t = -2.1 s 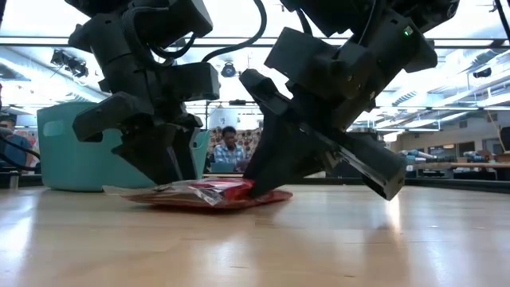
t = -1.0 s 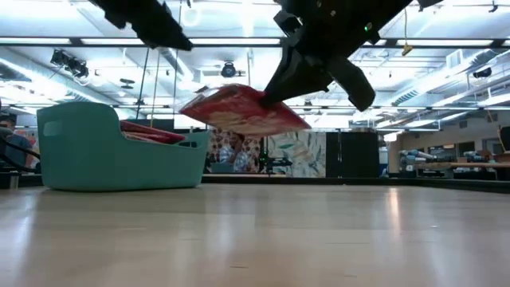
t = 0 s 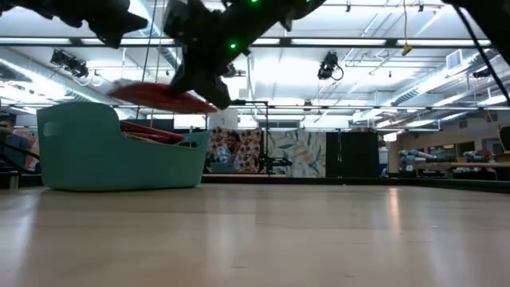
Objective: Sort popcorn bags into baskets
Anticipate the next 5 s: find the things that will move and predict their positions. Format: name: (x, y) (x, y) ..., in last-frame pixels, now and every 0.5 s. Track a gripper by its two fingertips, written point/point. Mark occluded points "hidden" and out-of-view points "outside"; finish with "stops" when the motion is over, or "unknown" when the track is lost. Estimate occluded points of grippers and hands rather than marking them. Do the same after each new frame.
red popcorn bag: (161, 96) (154, 109) (148, 121) (145, 126) stops
robot's left gripper: (147, 22)/(133, 7) outside outside (116, 40)/(94, 20) (115, 40)/(93, 23) (118, 41)/(98, 26) (118, 42)/(98, 29) (117, 33)/(100, 36) stops
robot's right gripper: (170, 89)/(170, 89) (143, 104)/(143, 102) (155, 107)/(157, 95) (220, 112)/(222, 105) (263, 105)/(266, 101) (305, 78)/(307, 81) (345, 57)/(343, 66) (380, 59)/(375, 67) (391, 46)/(386, 54) (400, 45)/(396, 53) (399, 47)/(395, 54)

